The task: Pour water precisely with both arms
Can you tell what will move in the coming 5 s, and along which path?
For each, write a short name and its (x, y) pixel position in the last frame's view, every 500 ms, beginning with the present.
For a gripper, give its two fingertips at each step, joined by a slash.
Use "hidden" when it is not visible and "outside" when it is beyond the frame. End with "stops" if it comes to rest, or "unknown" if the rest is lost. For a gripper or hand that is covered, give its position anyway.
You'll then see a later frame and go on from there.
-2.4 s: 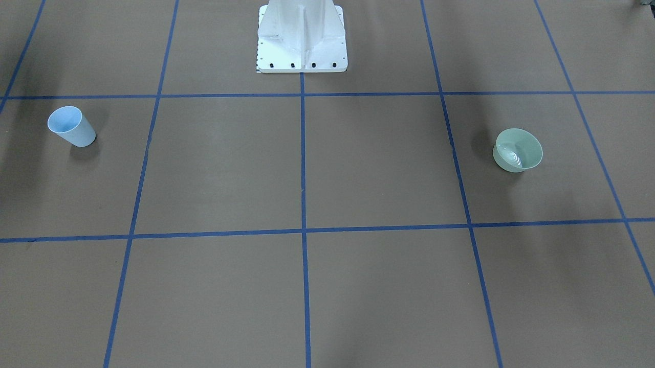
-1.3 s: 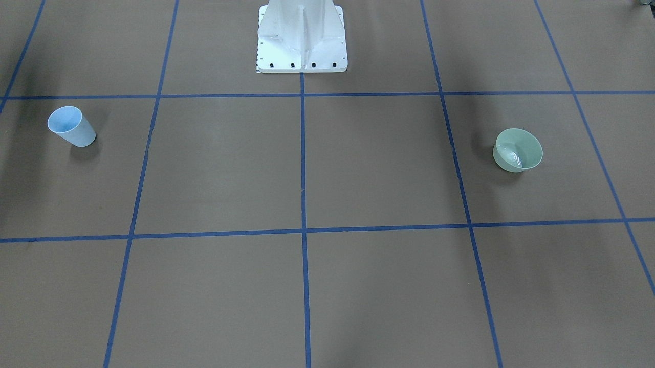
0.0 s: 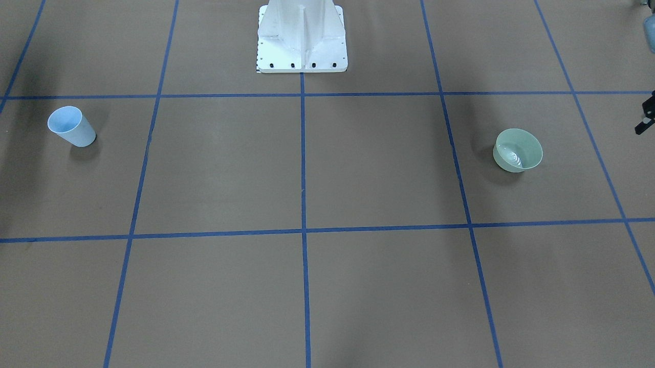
pale green bowl: (518, 150) (518, 150) (518, 150) (514, 149) (507, 146) (461, 149) (403, 155) (355, 159) (333, 162) (310, 166) (304, 167)
robot's left gripper: outside/(637, 134) (621, 149)/(585, 140) (575, 152)/(541, 147) (551, 154)/(527, 150) (530, 153)/(530, 153) (503, 157)/(502, 156) (445, 169)/(445, 168) (366, 163)/(365, 163) (329, 170)/(328, 169) (337, 169)/(315, 165) (378, 138)/(340, 131)

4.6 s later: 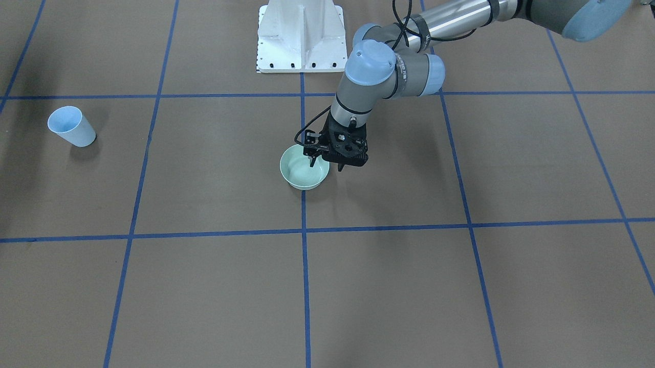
robot's left gripper: (344, 164)/(313, 159) (406, 134)/(368, 126) (543, 140)/(500, 128) (653, 131)/(606, 121) outside/(625, 118) stops
robot's right gripper: outside outside (25, 120)/outside (84, 93)/(47, 93) (96, 103)/(61, 95) (90, 108)/(58, 94) (100, 110)/(69, 93) (96, 119)/(67, 101) (97, 126)/(69, 108) (90, 132)/(62, 113) (77, 140)/(50, 120)

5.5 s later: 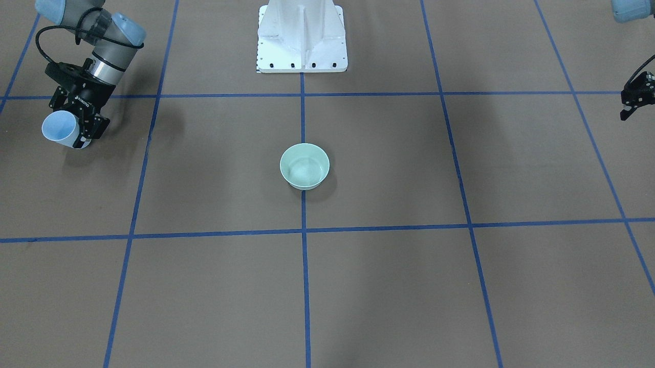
light blue cup: (68, 130) (45, 139) (47, 149) (67, 160) (111, 156) (144, 152) (183, 146) (223, 141) (253, 138) (267, 137) (279, 137)
robot's left gripper: outside/(624, 118) outside/(625, 120) outside/(650, 113) outside outside outside outside outside stops
robot's right gripper: (75, 148)/(53, 130) (51, 155)/(32, 138) (52, 170)/(30, 153) (91, 181)/(60, 171) (136, 171)/(100, 172) (178, 159)/(146, 169) (218, 148)/(192, 164) (248, 144)/(226, 160) (265, 140)/(244, 155) (281, 139)/(261, 153) (289, 140)/(269, 153)

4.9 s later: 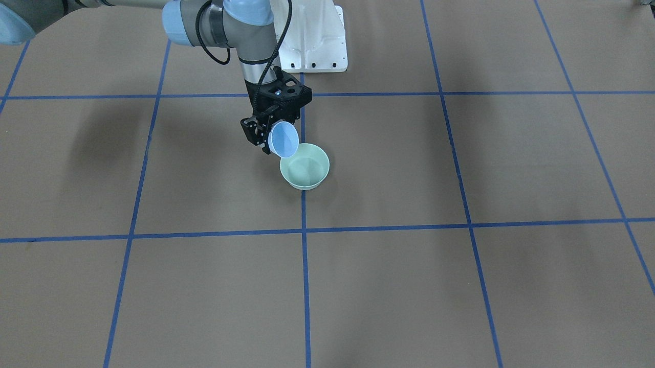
light blue cup: (279, 137) (279, 138) (284, 138) (286, 137) (287, 136) (287, 136) (282, 141) (276, 146) (271, 151) (237, 159) (197, 167)
robot's right gripper: (289, 139)/(268, 153) (288, 140)/(267, 153) (290, 140)/(269, 152) (292, 139)/(271, 151) (292, 137)/(272, 148) (291, 137)/(271, 149) (294, 147)/(269, 161) (291, 151)/(264, 166) (288, 153)/(262, 168) (274, 156)/(246, 170) (237, 170)/(205, 180)

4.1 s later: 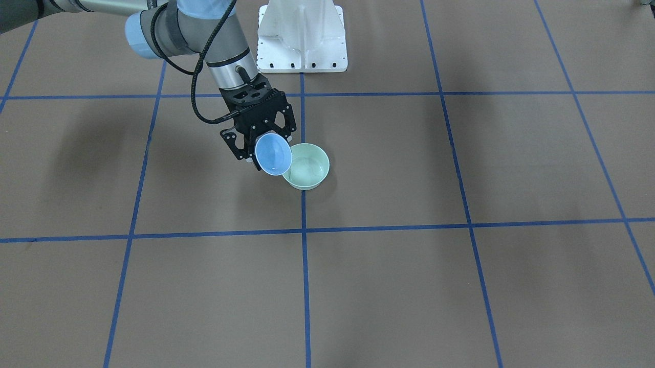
light blue cup: (270, 152) (230, 160) (190, 168) (143, 179) (89, 193) (56, 199) (49, 201) (51, 203) stops
robot's right gripper: (287, 154)/(261, 168) (270, 158)/(242, 171) (228, 172)/(196, 181) (158, 192)/(126, 202) (98, 208)/(63, 213) (68, 211)/(34, 215) (64, 212)/(20, 217) (66, 212)/(20, 216) (40, 217)/outside (0, 227)/outside outside

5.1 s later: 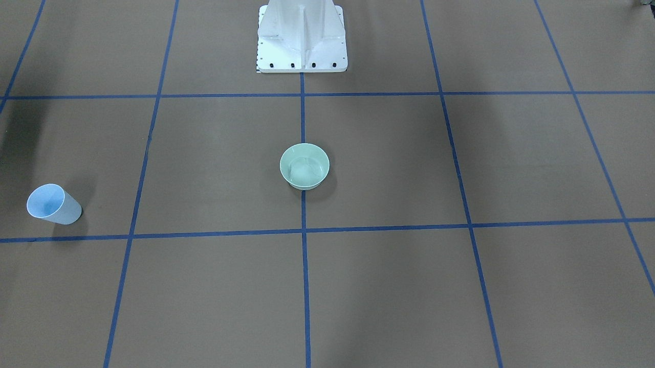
pale green bowl: (304, 167) (304, 167) (304, 167) (304, 167) (304, 167) (304, 167) (304, 167) (312, 163) (322, 159) (349, 155) (421, 154)
robot's left gripper: outside (630, 129)/(585, 117) (529, 145)/(486, 138) (420, 145)/(381, 139) (365, 149)/(329, 149) (348, 159)/(317, 159) (335, 161)/(320, 160) (321, 162)/(320, 162) (324, 160)/(323, 160) (375, 155)/(374, 155) (457, 156)/(456, 156)

